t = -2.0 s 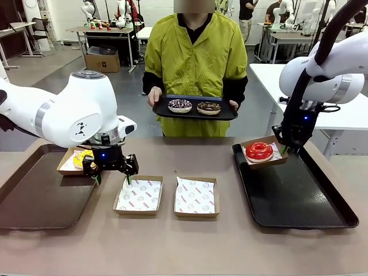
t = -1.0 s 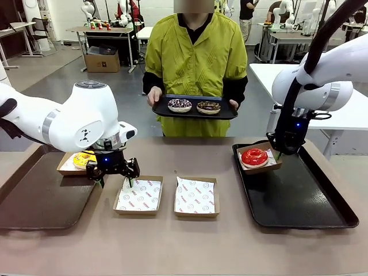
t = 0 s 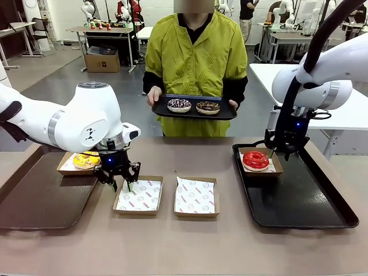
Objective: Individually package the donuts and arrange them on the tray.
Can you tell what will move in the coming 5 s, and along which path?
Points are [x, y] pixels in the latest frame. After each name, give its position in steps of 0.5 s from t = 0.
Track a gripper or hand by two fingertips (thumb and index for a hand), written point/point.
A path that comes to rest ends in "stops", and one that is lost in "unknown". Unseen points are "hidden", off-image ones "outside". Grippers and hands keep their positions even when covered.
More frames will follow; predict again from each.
paper-lined cardboard box: [139, 195] [139, 194] [138, 181] [137, 151] [142, 129] [143, 128] [144, 127] [144, 129] [144, 129] [144, 130] [141, 130]
chocolate donut with pastel sprinkles: [179, 105] [178, 105] [178, 104] [179, 104] [179, 104] [178, 104] [169, 104] [148, 126] [144, 128] stops
dark chocolate donut with fine sprinkles: [208, 108] [207, 107] [207, 106] [208, 106] [207, 106] [206, 106] [206, 107] [209, 108] [206, 109] [200, 111] [198, 113]
small black serving tray: [194, 107] [194, 106] [193, 106] [194, 106] [194, 105] [193, 106] [193, 106] [195, 108] [192, 109] [186, 110] [184, 112]
hand on the left: [155, 101]/[153, 106] [156, 100]/[153, 106] [157, 98]/[152, 104] [158, 93]/[152, 100] [161, 88]/[156, 93] [171, 101]/[180, 102] [167, 104]/[182, 105] [146, 125]/[168, 127] [167, 118]/[158, 126] [141, 105]/[141, 112] [142, 106]/[140, 111]
hand on the right: [229, 101]/[235, 109] [229, 99]/[234, 108] [229, 98]/[234, 108] [229, 99]/[234, 108] [229, 99]/[234, 108] [228, 99]/[233, 108] [228, 100]/[233, 108] [229, 100]/[234, 109] [226, 101]/[231, 109] [221, 103]/[226, 112] [219, 104]/[223, 113]
robot's left gripper: [131, 190]/[116, 191] [125, 190]/[123, 190] [123, 182]/[123, 182] [119, 138]/[118, 138] [126, 123]/[126, 123] stops
robot's right gripper: [290, 158]/[267, 155] [291, 158]/[267, 155] [293, 150]/[271, 143] [338, 133]/[328, 113] outside outside outside stops

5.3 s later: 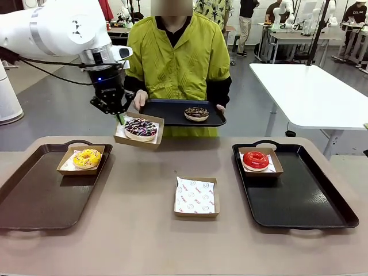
paper-lined cardboard box: [139, 131] [81, 141] [53, 149] [50, 150] [46, 152] [24, 168] [25, 186] [26, 190] [27, 190] [31, 188] [34, 188]
chocolate donut with pastel sprinkles: [140, 129] [88, 141] [60, 149] [58, 150] [54, 152] [29, 168] [29, 187] [31, 191] [32, 190] [37, 189] [40, 188]
dark chocolate donut with fine sprinkles: [197, 114] [197, 113] [202, 112] [207, 111] stops
small black serving tray: [182, 113] [183, 112] [188, 111] [193, 110] stops
hand on the left: [142, 106]/[139, 111] [143, 106]/[139, 111] [148, 105]/[145, 110] [153, 103]/[149, 109] [155, 102]/[152, 108] stops
hand on the right: [217, 105]/[222, 114] [218, 104]/[223, 113] [224, 103]/[229, 112] [228, 103]/[233, 111] stops
robot's left gripper: [120, 123]/[120, 123] [59, 132]/[59, 132] [33, 141]/[33, 141] [35, 141]/[34, 141] [32, 143]/[32, 143] [7, 158]/[7, 158] [8, 176]/[8, 176] [10, 181]/[10, 181] [10, 181]/[10, 181] [15, 179]/[14, 179] [19, 181]/[18, 181]
robot's right gripper: [364, 153]/[362, 128] [315, 147]/[301, 129] [288, 162]/[270, 149] [287, 160]/[269, 148] [278, 164]/[256, 156] [241, 172]/[210, 170] [230, 185]/[200, 184] [231, 187]/[201, 185] [232, 189]/[203, 188] [230, 196]/[202, 193] [229, 198]/[201, 195]

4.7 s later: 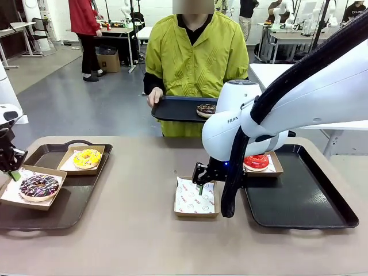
paper-lined cardboard box: [197, 197] [197, 197] [197, 197] [195, 196] [190, 188] [190, 166] [197, 142] [195, 134] stops
dark chocolate donut with fine sprinkles: [208, 111] [209, 112] [208, 112] [208, 112] [207, 110] [206, 109] [204, 108] [204, 109] [199, 118] [194, 127] [192, 133]
small black serving tray: [194, 109] [195, 110] [194, 110] [194, 110] [193, 109] [193, 108] [191, 107] [192, 108] [197, 110] [202, 111] [200, 112]
hand on the left: [156, 103]/[153, 108] [156, 103]/[153, 109] [156, 103]/[153, 109] [156, 102]/[152, 108] [155, 100]/[152, 107] [167, 101]/[169, 104] [189, 105]/[200, 99] [199, 112]/[212, 104] [201, 116]/[208, 118] [203, 121]/[203, 131] [192, 108]/[188, 116]
robot's left gripper: [17, 180]/[16, 180] [25, 180]/[12, 181] [28, 177]/[8, 179] [31, 175]/[4, 178] [30, 167]/[5, 175] outside outside stops
robot's right gripper: [230, 197]/[201, 194] [226, 200]/[206, 198] [224, 199]/[208, 197] [217, 197]/[216, 197] [211, 194]/[211, 194] [216, 154]/[215, 154] [222, 132]/[222, 132] [214, 130]/[214, 130] stops

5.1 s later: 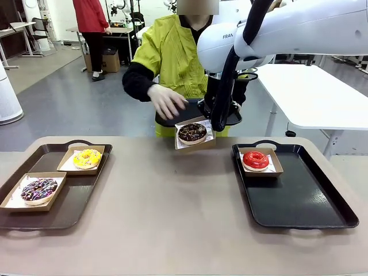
paper-lined cardboard box: [195, 134] [196, 135] [196, 135] [247, 136] [280, 155] [283, 166] [283, 167] [284, 174] [289, 187] [294, 194] [295, 198]
dark chocolate donut with fine sprinkles: [193, 133] [193, 134] [194, 134] [242, 136] [273, 157] [276, 167] [276, 169] [277, 177] [283, 190] [288, 197] [290, 200]
small black serving tray: [198, 113] [188, 115] [179, 116] [179, 116] [197, 113] [222, 102] [239, 90] [260, 88] [284, 93] [300, 98] [309, 105]
hand on the left: [188, 102]/[184, 109] [149, 104]/[142, 118] [138, 109]/[135, 114] [138, 110]/[136, 115] [156, 111]/[155, 117] [190, 105]/[191, 111] [221, 98]/[220, 102] [257, 100]/[251, 104] [292, 104]/[286, 111] [309, 107]/[306, 118] [314, 115]/[310, 123]
hand on the right: [233, 104]/[238, 112] [223, 105]/[228, 114] [215, 106]/[220, 114] [215, 105]/[220, 113] [225, 100]/[226, 106] [241, 88]/[234, 92] [246, 77]/[237, 80] [255, 77]/[245, 80] [273, 81]/[264, 86] [289, 82]/[282, 89] [297, 89]/[286, 96]
robot's right gripper: [214, 129]/[214, 129] [214, 129]/[214, 129] [217, 127]/[217, 127] [277, 124]/[277, 124] [308, 157]/[308, 157] [303, 161]/[303, 161] [305, 160]/[305, 160] [304, 169]/[303, 169] [310, 183]/[310, 183] [328, 184]/[302, 183] [327, 185]/[304, 183]

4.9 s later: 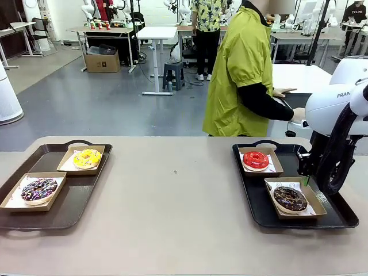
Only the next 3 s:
hand on the left: [313, 115]/[309, 122] [316, 116]/[312, 124] [318, 118]/[315, 124] [319, 119]/[320, 124] stops
robot's right gripper: [325, 185]/[305, 184] [332, 183]/[301, 182] [328, 183]/[298, 181] [332, 151]/[319, 129] outside outside outside

